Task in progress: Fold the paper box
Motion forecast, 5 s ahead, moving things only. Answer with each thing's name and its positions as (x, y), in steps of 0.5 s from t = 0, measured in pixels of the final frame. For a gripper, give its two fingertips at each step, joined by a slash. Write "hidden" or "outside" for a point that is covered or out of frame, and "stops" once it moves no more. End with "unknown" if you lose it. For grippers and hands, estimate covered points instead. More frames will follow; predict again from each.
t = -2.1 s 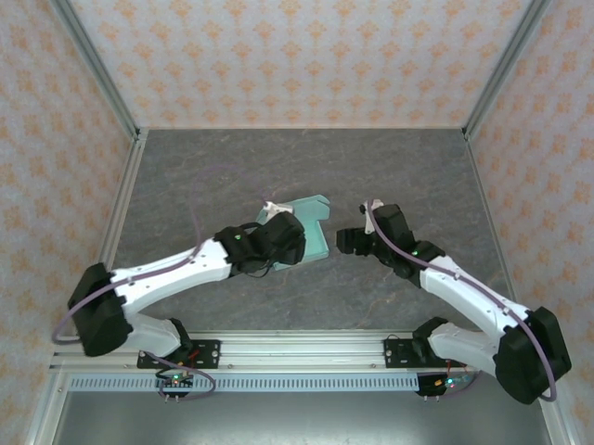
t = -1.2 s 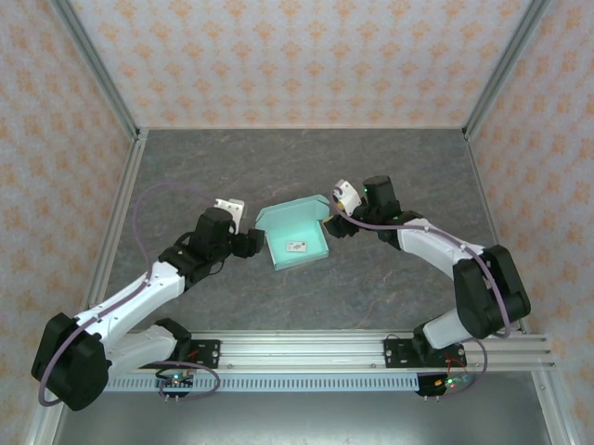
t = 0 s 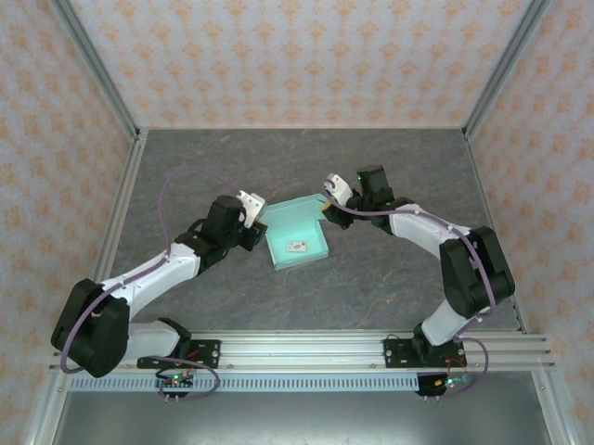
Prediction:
mint green paper box: (294, 232) (294, 229) (293, 227) (293, 224) (293, 222) (293, 219) (294, 221) (295, 223) (295, 221) (293, 216) (293, 215)
robot's left gripper: (251, 217)/(262, 224) (256, 221)/(262, 225) (260, 222)/(261, 222) (257, 217)/(257, 217) (262, 209)/(263, 209) (265, 211)/(266, 211) (266, 215)/(266, 215) (266, 219)/(266, 219) (266, 214)/(266, 214) (264, 209)/(265, 209) (265, 209)/(265, 209)
robot's right gripper: (323, 210)/(325, 207) (323, 209)/(324, 207) (320, 206)/(320, 206) (315, 203)/(315, 203) (316, 200)/(316, 200) (317, 201)/(317, 201) (317, 205)/(317, 205) (318, 208)/(318, 208) (318, 205)/(318, 205) (315, 199)/(315, 199) (315, 200)/(315, 200)

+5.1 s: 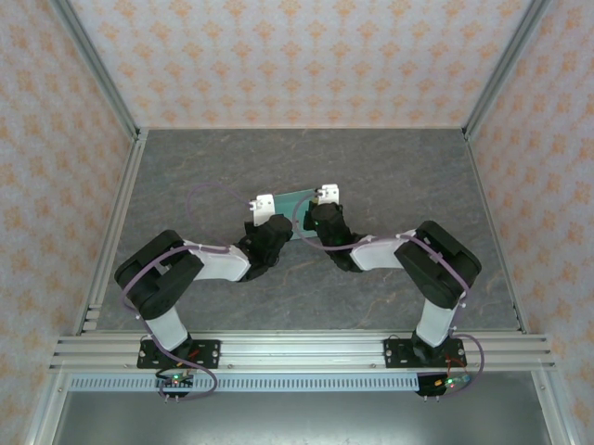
robot's left gripper: (265, 209)/(265, 209) (266, 212)/(267, 212) (267, 215)/(267, 215) (266, 215)/(267, 215) (265, 215)/(265, 215) (264, 215)/(265, 215) (263, 216)/(263, 216) (263, 216)/(263, 216) (264, 220)/(265, 220) (258, 228)/(269, 228) (252, 234)/(269, 235)
robot's right gripper: (315, 200)/(315, 200) (317, 204)/(317, 204) (318, 207)/(318, 207) (319, 211)/(325, 210) (321, 214)/(335, 211) (320, 171)/(337, 170) (308, 186)/(322, 188) (305, 196)/(318, 197) (307, 199)/(319, 201) stops

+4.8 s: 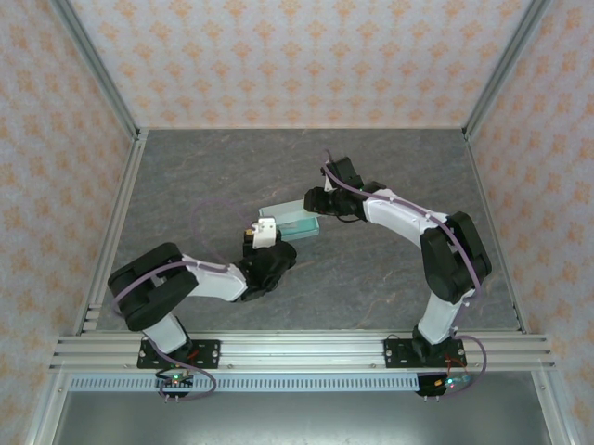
mint green paper box: (290, 221) (290, 221) (291, 222) (291, 222) (292, 223) (292, 223) (292, 223) (293, 224) (297, 228) stops
robot's left gripper: (254, 230)/(270, 229) (249, 239)/(268, 241) (239, 225)/(259, 224) (251, 226)/(268, 223) (254, 220)/(271, 217) (250, 192)/(271, 192) (262, 186)/(281, 189) (271, 202)/(288, 206) (273, 219)/(289, 221) (271, 219)/(289, 221) (273, 212)/(291, 214)
robot's right gripper: (308, 203)/(320, 205) (309, 203)/(322, 204) (311, 209)/(324, 209) (311, 214)/(323, 215) (313, 212)/(325, 212) (318, 220)/(336, 216) (322, 236)/(340, 235) (319, 242)/(337, 240) (316, 244)/(334, 242) (324, 239)/(339, 242) (320, 240)/(330, 244)

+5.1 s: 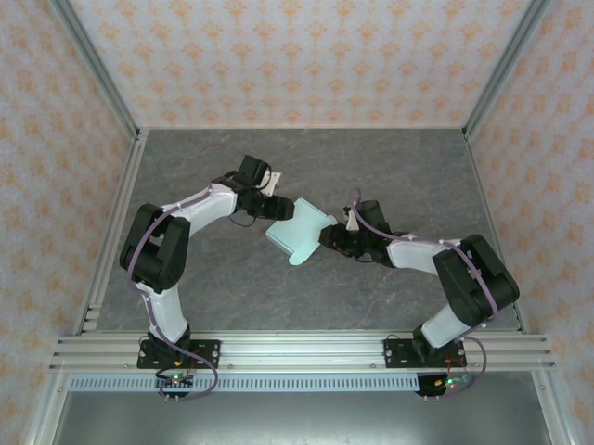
robot's left gripper: (273, 212)/(291, 213) (273, 215)/(288, 217) (277, 220)/(286, 220) (278, 219)/(284, 219) (276, 217)/(281, 217) (278, 217)/(281, 217) (279, 218)/(283, 218) (282, 219)/(287, 218) (289, 229)/(294, 229) (288, 230)/(294, 229) (264, 214)/(281, 214)
robot's right gripper: (319, 238)/(328, 242) (318, 239)/(324, 243) (318, 239)/(322, 242) (318, 238)/(320, 240) (318, 233)/(319, 234) (318, 227)/(319, 227) (316, 219)/(316, 219) (316, 213)/(316, 213) (311, 212)/(311, 212) stops

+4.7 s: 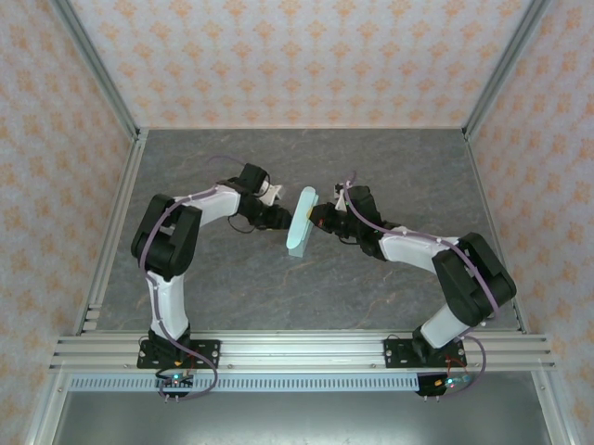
mint green paper box: (302, 222) (302, 222) (301, 221) (302, 219) (304, 216) (305, 218) (306, 232) (306, 243) stops
robot's left gripper: (281, 227)/(290, 226) (273, 225)/(296, 230) (282, 235)/(306, 246) (291, 229)/(306, 236) (292, 227)/(303, 233) (290, 225)/(295, 236) (286, 227)/(285, 238) (288, 233)/(285, 244) stops
robot's right gripper: (310, 214)/(310, 214) (309, 213)/(309, 213) (308, 212)/(308, 212) (309, 212)/(309, 212) (318, 207)/(328, 211) (351, 197)/(366, 196) (340, 223)/(353, 213) (333, 241)/(343, 227) (330, 251)/(338, 236) (329, 248)/(336, 235) (330, 242)/(335, 233)

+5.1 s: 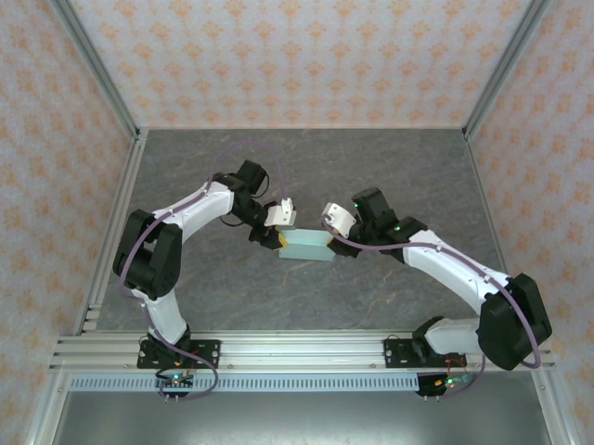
mint green paper box: (307, 245) (308, 244) (308, 244) (309, 243) (309, 242) (309, 242) (310, 240) (310, 236) (311, 233) stops
robot's right gripper: (330, 241)/(335, 233) (332, 238)/(337, 229) (332, 237)/(337, 229) (335, 240)/(342, 230) (337, 239)/(343, 231) (341, 233)/(347, 226) (340, 230)/(342, 228) (340, 223)/(341, 223) (341, 219)/(341, 219) stops

